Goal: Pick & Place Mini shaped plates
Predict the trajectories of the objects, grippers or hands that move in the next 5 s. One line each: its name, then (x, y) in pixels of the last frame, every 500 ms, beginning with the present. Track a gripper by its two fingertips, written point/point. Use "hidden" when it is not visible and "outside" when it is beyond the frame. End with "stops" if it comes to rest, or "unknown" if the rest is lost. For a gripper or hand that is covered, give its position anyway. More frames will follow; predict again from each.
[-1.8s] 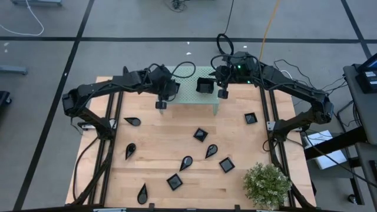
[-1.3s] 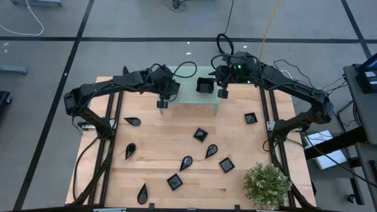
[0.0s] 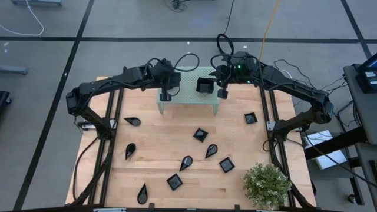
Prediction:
black square mini plate: (174, 182) (174, 182) (174, 182) (174, 182) (174, 182) (174, 182) (174, 182) (174, 182) (174, 182) (174, 171) (175, 145)
robot's left gripper: (175, 80)/(175, 80) (169, 80)/(170, 80) (168, 81)/(168, 82) (167, 83)/(167, 84) (168, 84)/(169, 88) (175, 105)/(176, 109) (166, 156)/(168, 159) (171, 172)/(172, 175) (171, 177)/(172, 181) (171, 179)/(171, 179) (172, 151)/(173, 151)

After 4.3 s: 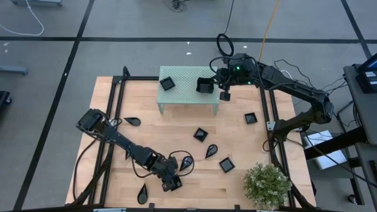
black square mini plate: (174, 182) (175, 156) (173, 125) (167, 84) (168, 83) (169, 82) stops
robot's left gripper: (171, 179)/(172, 180) (172, 168)/(172, 168) (172, 120)/(172, 120) (160, 81)/(160, 81) (162, 79)/(162, 79) (162, 79)/(163, 79) (167, 76)/(167, 77) (168, 79)/(168, 79) (165, 75)/(167, 78) (175, 87)/(176, 92) (188, 119)/(186, 125)
robot's right gripper: (211, 82)/(211, 79) (211, 82)/(211, 79) (211, 82)/(211, 79) (209, 79)/(210, 76) (209, 78)/(209, 75) (207, 81)/(208, 78) (206, 79)/(207, 77) (206, 79)/(207, 77) (207, 79)/(207, 77) (208, 80)/(208, 77) (218, 77)/(219, 74)

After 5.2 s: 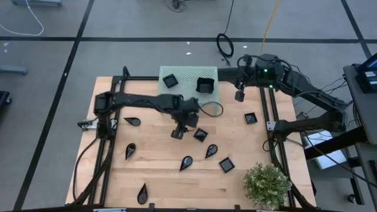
black square mini plate: (201, 135) (201, 135) (201, 135) (201, 132) (199, 119) hidden hidden hidden hidden hidden hidden
robot's left gripper: (190, 127)/(188, 132) (201, 133)/(198, 138) (201, 138)/(198, 142) (198, 136)/(197, 139) (200, 129)/(200, 130) (189, 90)/(189, 90) (177, 80)/(177, 80) (174, 82)/(174, 82) (175, 84)/(175, 84) (174, 82)/(175, 84) (173, 79)/(175, 83)
robot's right gripper: (223, 78)/(224, 75) (228, 82)/(229, 79) stops

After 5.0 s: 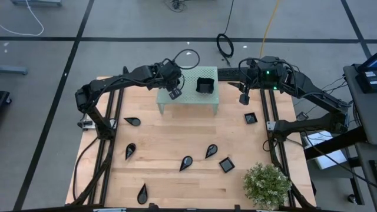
black square mini plate: (251, 118) (251, 118) (251, 118) (251, 118) (251, 118) hidden hidden (216, 127) (208, 127) (195, 128) (184, 128)
robot's left gripper: (173, 79)/(175, 83) (175, 81)/(178, 84) (181, 96)/(184, 99) (184, 111)/(186, 115) (185, 112)/(186, 116) (185, 112)/(186, 116) (185, 112)/(186, 116) (175, 117)/(177, 121) (165, 118)/(166, 121) (160, 119)/(161, 123) (161, 121)/(162, 125)
robot's right gripper: (228, 82)/(229, 79) (228, 82)/(229, 79) (232, 89)/(232, 86) (237, 110)/(239, 108) (241, 117)/(246, 114) (244, 121)/(247, 119) (239, 127)/(240, 126) (221, 127)/(221, 127) (196, 131)/(196, 131) (184, 132)/(184, 132) (184, 134)/(185, 130)

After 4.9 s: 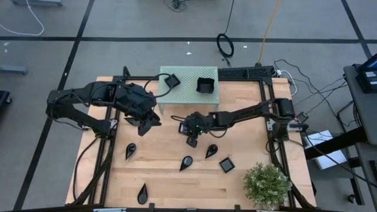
robot's left gripper: (160, 120)/(161, 124) (170, 132)/(170, 136) (178, 131)/(178, 136) (187, 131)/(186, 138) (185, 130)/(185, 136) (182, 129)/(182, 136) (182, 133)/(182, 133) (185, 126)/(185, 127) (182, 90)/(182, 90) (175, 77)/(175, 77) (174, 79)/(174, 80)
robot's right gripper: (183, 134)/(184, 131) (202, 129)/(203, 125) (225, 119)/(226, 113) (235, 119)/(236, 113) (233, 119)/(235, 113) (230, 121)/(231, 116) (230, 121)/(231, 116) (229, 121)/(230, 114) (233, 118)/(234, 112) (233, 116)/(235, 110) (234, 114)/(236, 108)

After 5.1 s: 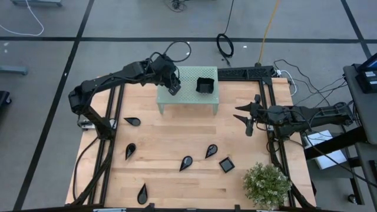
robot's left gripper: (174, 79)/(174, 80) (175, 81)/(175, 81) (175, 81)/(175, 82) (175, 82)/(176, 83) (175, 82)/(175, 82) (174, 82)/(175, 84) (189, 101)/(190, 102) (191, 125)/(192, 127) (188, 148)/(188, 150) (183, 163)/(183, 165) (180, 169)/(180, 171)
robot's right gripper: (234, 114)/(236, 108) (234, 114)/(236, 109) (234, 114)/(235, 109) (234, 114)/(235, 109) (234, 114)/(235, 109) (234, 114)/(235, 109) (234, 114)/(235, 109) (232, 135)/(232, 129) (228, 158)/(225, 152) (226, 163)/(223, 158) (225, 161)/(225, 161)

